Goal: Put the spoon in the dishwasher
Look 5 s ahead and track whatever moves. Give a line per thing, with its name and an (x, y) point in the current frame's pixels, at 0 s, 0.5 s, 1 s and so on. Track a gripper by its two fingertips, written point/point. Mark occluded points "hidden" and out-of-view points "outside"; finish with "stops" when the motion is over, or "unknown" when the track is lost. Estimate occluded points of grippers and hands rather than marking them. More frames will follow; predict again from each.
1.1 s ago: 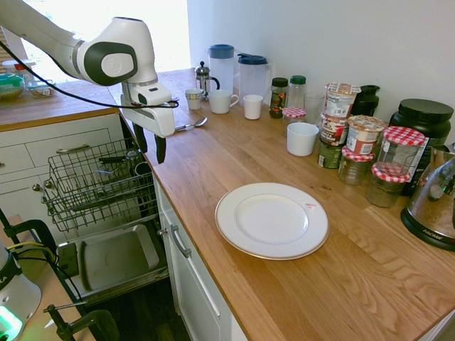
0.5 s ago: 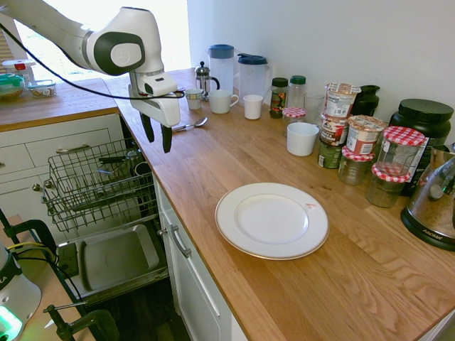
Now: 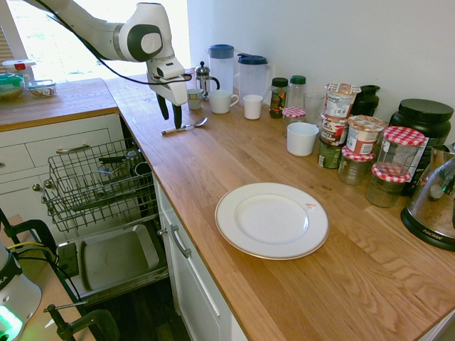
metal spoon: (186, 126) (186, 126) (186, 126) (186, 126) (186, 126) (186, 127) (186, 120) (165, 106) (128, 104) (104, 114) (87, 124)
gripper: (179, 127)/(168, 120) (185, 124)/(176, 117) (194, 130)/(185, 122) (194, 130)/(185, 122) (192, 130)/(185, 124) (190, 129)/(187, 126) (190, 124)/(190, 124) (171, 106)/(171, 105) (128, 103)/(128, 103) (112, 111)/(112, 110) (89, 125)/(89, 124)

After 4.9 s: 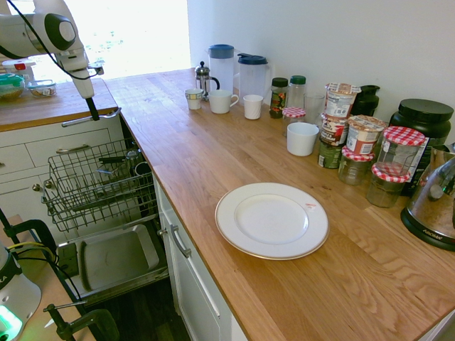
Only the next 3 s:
metal spoon: (92, 118) (80, 145) (83, 172) (91, 188) (95, 198) (96, 202) (97, 203)
gripper: (96, 118)/(96, 118) (81, 146)/(80, 145) (86, 172)/(86, 172) (93, 189)/(93, 189) (97, 199)/(97, 198) (97, 198)/(97, 198) (99, 191)/(99, 187)

